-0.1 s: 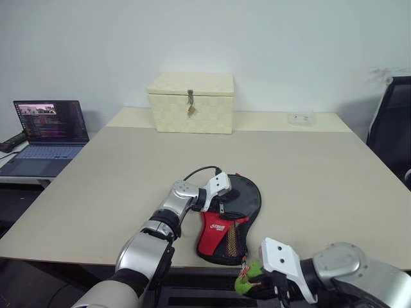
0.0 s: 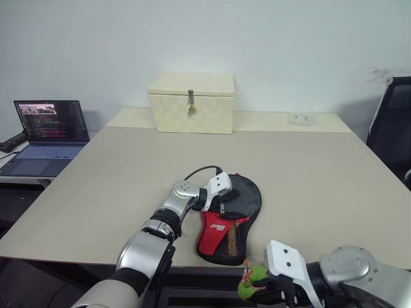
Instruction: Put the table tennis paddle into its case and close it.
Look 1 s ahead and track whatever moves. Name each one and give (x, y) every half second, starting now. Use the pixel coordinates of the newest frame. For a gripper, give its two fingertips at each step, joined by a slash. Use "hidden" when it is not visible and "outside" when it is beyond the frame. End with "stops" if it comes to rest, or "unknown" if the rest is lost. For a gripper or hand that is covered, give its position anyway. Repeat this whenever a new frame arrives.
right gripper: (252, 284)/(247, 299) (245, 279)/(246, 299) (238, 268)/(241, 302)

